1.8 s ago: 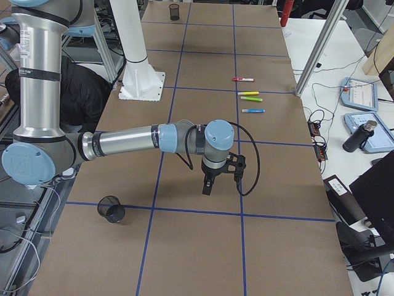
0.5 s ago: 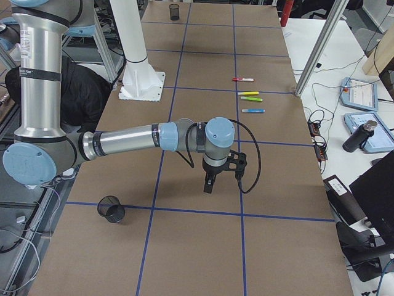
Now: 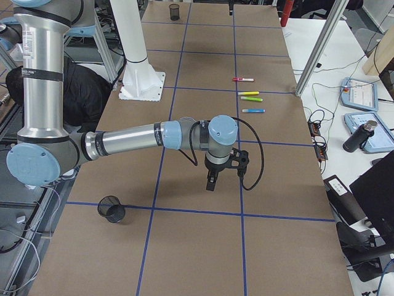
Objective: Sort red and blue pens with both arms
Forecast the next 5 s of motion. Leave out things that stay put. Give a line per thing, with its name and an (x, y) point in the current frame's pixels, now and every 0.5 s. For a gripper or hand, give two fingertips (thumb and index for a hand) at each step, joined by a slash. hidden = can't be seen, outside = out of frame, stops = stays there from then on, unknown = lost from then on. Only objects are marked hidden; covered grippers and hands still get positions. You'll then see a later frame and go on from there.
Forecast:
red and white pen: (243, 80) (243, 80) (243, 80) (243, 80) (243, 80) (243, 80) (243, 80) (243, 80) (243, 80) (244, 76) (245, 69)
robot's left gripper: (230, 14)/(230, 19) (240, 39)/(239, 44) (247, 48)/(246, 53) (245, 62)/(244, 69) (241, 71)/(240, 78) (239, 75)/(238, 81) (238, 77)/(237, 82) (237, 79)/(237, 83) (237, 80)/(237, 83) (237, 80)/(237, 82) (239, 74)/(239, 75)
robot's right gripper: (214, 167)/(210, 187) (219, 160)/(216, 180) (235, 143)/(237, 161) (235, 134)/(238, 151) (237, 128)/(239, 144) (238, 126)/(241, 142) (238, 124)/(241, 140) (238, 124)/(241, 140) (238, 124)/(241, 140) (238, 123)/(241, 139) (243, 118)/(244, 134)

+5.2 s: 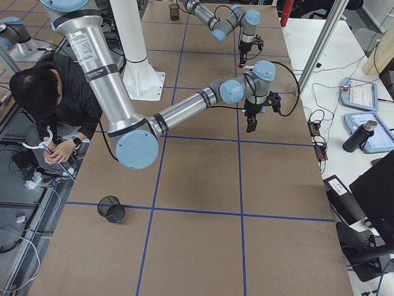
red and white pen: (246, 66) (248, 46) (249, 31) (250, 17) (250, 9) hidden hidden hidden hidden hidden hidden
robot's left gripper: (240, 68)/(240, 69) (243, 49)/(243, 50) (242, 31)/(243, 33) (243, 15)/(243, 17) (243, 10)/(243, 12) (242, 5)/(242, 7) (239, 4)/(239, 6) (234, 3)/(235, 5) (234, 3)/(234, 5) (233, 2)/(233, 4) outside
robot's right gripper: (246, 117)/(248, 132) (258, 116)/(260, 129) (261, 109)/(262, 121) (257, 104)/(258, 114) (253, 103)/(253, 112) (249, 105)/(250, 113) (246, 108)/(247, 114) (246, 110)/(247, 115) (246, 111)/(246, 115) stops

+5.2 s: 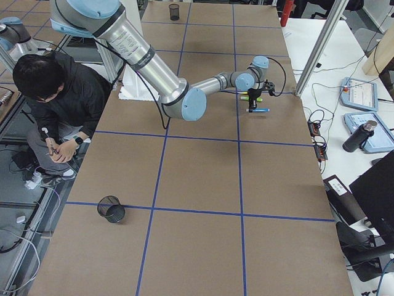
blue pen: (258, 110) (265, 114) (271, 118) (277, 124) (277, 135) (278, 146) (278, 157) (278, 167) (276, 172) (267, 180) (254, 190)
robot's left gripper: outside outside outside outside outside outside outside outside/(171, 0) (170, 1)/(172, 2) (169, 1)/(175, 3) outside/(181, 1)
robot's right gripper: (250, 110)/(251, 112) (259, 112)/(260, 114) (264, 119)/(265, 121) (268, 124)/(269, 126) (268, 136)/(269, 138) (270, 148)/(272, 150) (270, 159)/(272, 162) (268, 168)/(271, 170) (265, 172)/(268, 175) (260, 182)/(262, 184) (247, 191)/(249, 194)

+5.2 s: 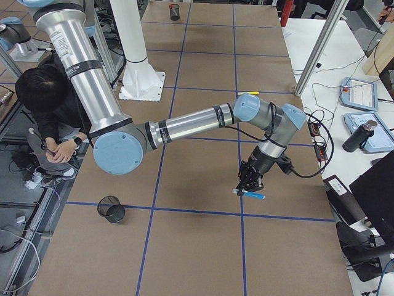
blue pen: (249, 194) (222, 201) (186, 205) (150, 205) (130, 198) (114, 193) (104, 191) (99, 193) hidden hidden (109, 210)
hand on the right: (52, 152)/(49, 158) (54, 151)/(51, 157) outside outside outside (53, 154)/(50, 159) (53, 154)/(51, 159) (54, 155)/(53, 160) (56, 156)/(56, 161) stops
robot's right gripper: (238, 192)/(240, 195) (212, 197)/(212, 200) (175, 202)/(175, 206) (136, 200)/(134, 204) (113, 195)/(111, 199) (107, 183)/(104, 187) (96, 181)/(93, 184) (92, 182)/(88, 185) (91, 184)/(87, 187) (94, 184)/(84, 192) (107, 184)/(88, 201)

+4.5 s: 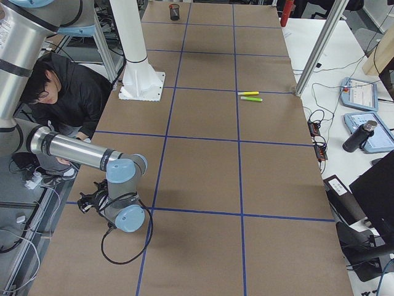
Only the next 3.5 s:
robot's right gripper: (94, 184)/(84, 192) (107, 184)/(89, 201) (139, 192)/(124, 210) (178, 197)/(167, 216) (206, 196)/(198, 216) (222, 180)/(218, 201) (225, 174)/(221, 195) (224, 174)/(220, 195)

